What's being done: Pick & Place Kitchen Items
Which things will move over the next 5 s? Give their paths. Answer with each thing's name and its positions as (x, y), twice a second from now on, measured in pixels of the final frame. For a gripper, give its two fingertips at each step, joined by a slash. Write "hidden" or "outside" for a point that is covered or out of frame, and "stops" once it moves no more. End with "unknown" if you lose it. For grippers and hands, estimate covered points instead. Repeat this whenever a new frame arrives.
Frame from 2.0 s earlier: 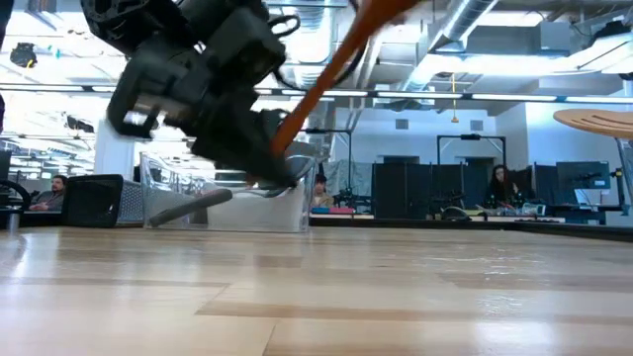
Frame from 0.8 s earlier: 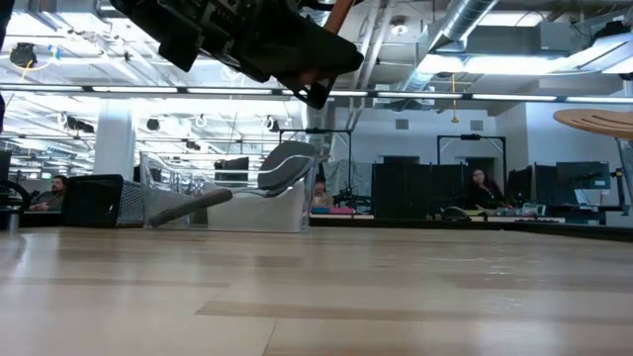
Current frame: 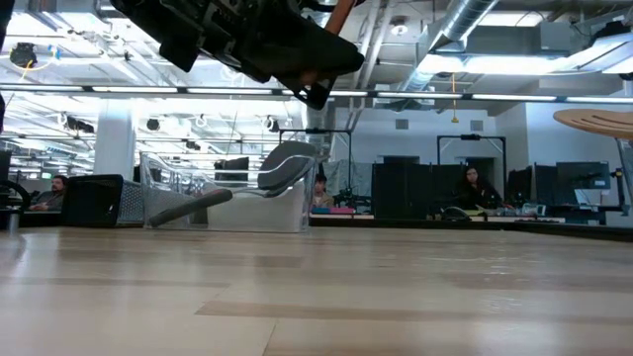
reddish-brown wooden spoon: (342, 8) (360, 8) (362, 8) (363, 8) (363, 8) (363, 8) (364, 7) (365, 6) (363, 6) (356, 6) (351, 6)
robot's left gripper: (354, 57)/(354, 57) (366, 63)/(366, 63) (369, 66)/(368, 66) (369, 65)/(369, 64) (370, 63)/(370, 62) (370, 62)/(370, 62) (372, 61)/(371, 61) (374, 58)/(373, 58) stops
robot's right gripper: outside (572, 39)/(572, 39) (553, 33)/(553, 33) outside outside outside outside outside/(488, 10) outside outside outside/(370, 2)

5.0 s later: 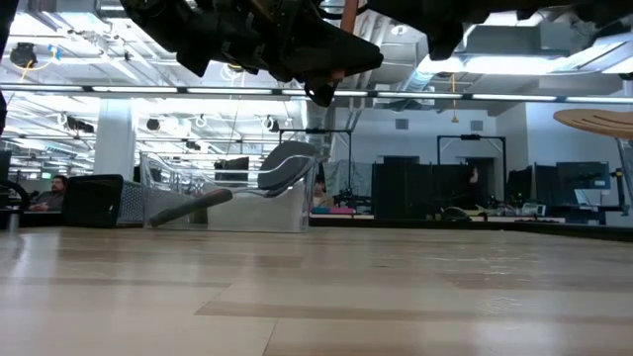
reddish-brown wooden spoon: (351, 6) (352, 6) (358, 6) (361, 6) (368, 5) (377, 4) (414, 8) (493, 17) (573, 26) (623, 10) (630, 20)
robot's left gripper: (378, 57)/(377, 56) (378, 58)/(378, 58) (382, 69)/(382, 69) (383, 74)/(383, 74) (383, 73)/(383, 73) (382, 76)/(382, 73) (375, 56)/(374, 48) (367, 82)/(368, 75) stops
robot's right gripper: outside/(370, 2) outside outside outside outside outside outside outside (554, 23)/(555, 26) outside outside

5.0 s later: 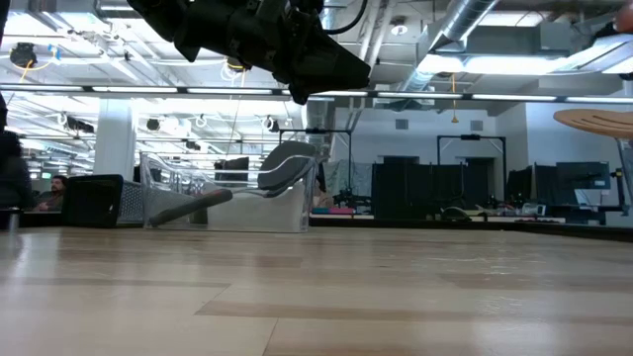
reddish-brown wooden spoon: (630, 20) hidden hidden (631, 132) stops
robot's left gripper: (368, 81)/(369, 73) (368, 82)/(369, 74) (368, 81)/(369, 73) (368, 81)/(369, 73) (360, 65)/(361, 57) outside outside outside (142, 13)/(142, 13) (142, 36)/(142, 36) (146, 48)/(146, 47)
robot's right gripper: outside outside outside outside (618, 21)/(617, 22) (491, 10)/(491, 10) (438, 15)/(438, 15) (443, 5)/(443, 5) outside outside outside

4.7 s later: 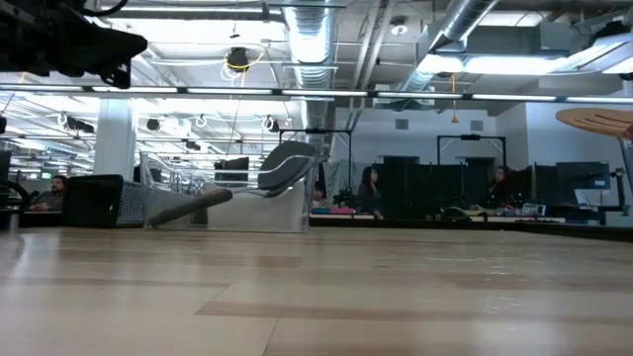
robot's left gripper: (145, 45)/(145, 45) (146, 48)/(146, 48) (146, 47)/(146, 47) (147, 44)/(147, 44) (147, 44)/(147, 43) (146, 46)/(146, 46) (148, 73)/(148, 72) (149, 73)/(149, 73) (149, 71)/(149, 71) stops
robot's right gripper: outside outside outside outside (502, 62)/(502, 62) (495, 93)/(495, 93) (496, 98)/(496, 98) (495, 115)/(495, 115) stops

